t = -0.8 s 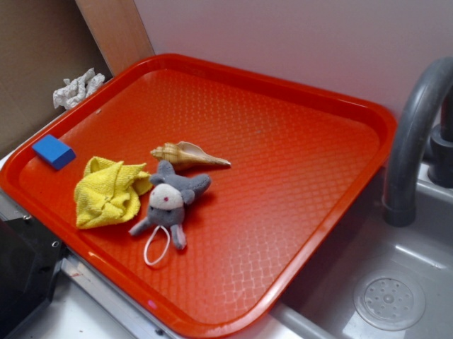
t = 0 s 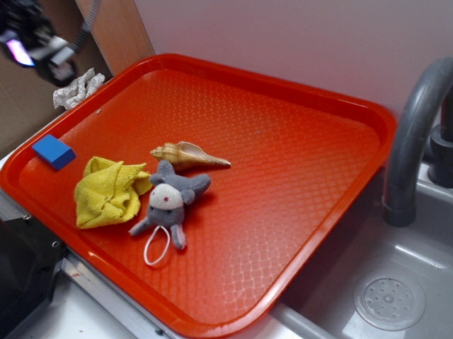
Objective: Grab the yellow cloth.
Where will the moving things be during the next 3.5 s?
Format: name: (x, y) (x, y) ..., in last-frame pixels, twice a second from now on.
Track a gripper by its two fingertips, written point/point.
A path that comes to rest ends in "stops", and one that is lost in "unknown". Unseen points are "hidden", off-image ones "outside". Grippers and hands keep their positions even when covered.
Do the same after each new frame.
yellow cloth: (110, 193) (110, 201) (111, 206) (104, 137) (96, 68) (89, 14) (79, 20) (79, 16)
black robot gripper: (64, 84)/(47, 64) (109, 201)/(94, 168) (118, 230)/(110, 203) (110, 149)/(102, 131) (102, 69)/(94, 59) (93, 6)/(85, 1) (83, 8)/(75, 2) (83, 4)/(75, 0)

